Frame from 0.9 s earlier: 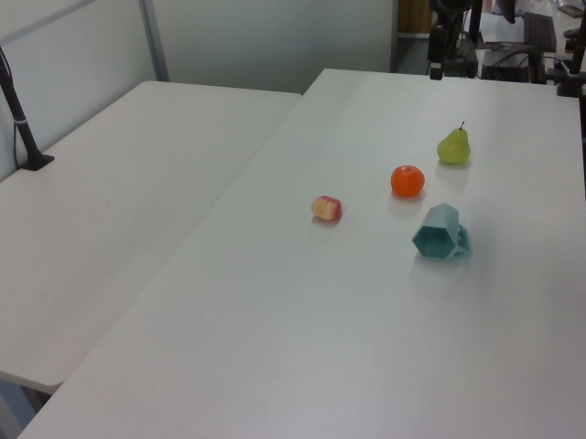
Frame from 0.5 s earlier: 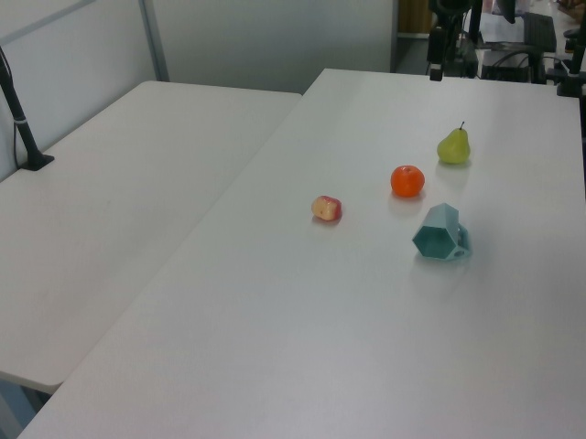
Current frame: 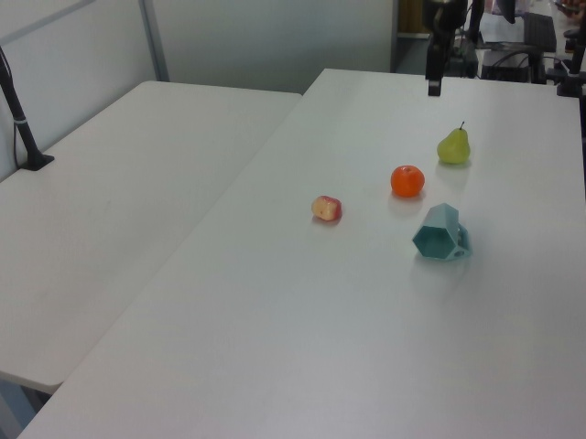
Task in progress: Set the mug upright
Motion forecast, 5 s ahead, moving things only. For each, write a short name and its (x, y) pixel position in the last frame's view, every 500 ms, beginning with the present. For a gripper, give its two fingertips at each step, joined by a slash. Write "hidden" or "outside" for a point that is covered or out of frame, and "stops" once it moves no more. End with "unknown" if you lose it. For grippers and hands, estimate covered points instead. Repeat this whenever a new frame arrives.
teal hexagonal mug: (441, 233) (441, 233) (441, 233) (441, 233) (442, 232) (444, 229) (446, 208) (418, 202) (398, 223) (396, 237) (396, 238)
robot gripper: (434, 95)/(435, 80) (437, 133)/(436, 119) (426, 180)/(427, 165) (429, 237)/(432, 212) (428, 253)/(433, 229) (436, 246)/(438, 230) (441, 226)/(440, 213) (414, 208)/(415, 197) (393, 217)/(395, 207) (389, 225)/(391, 216) (392, 189)/(393, 177)

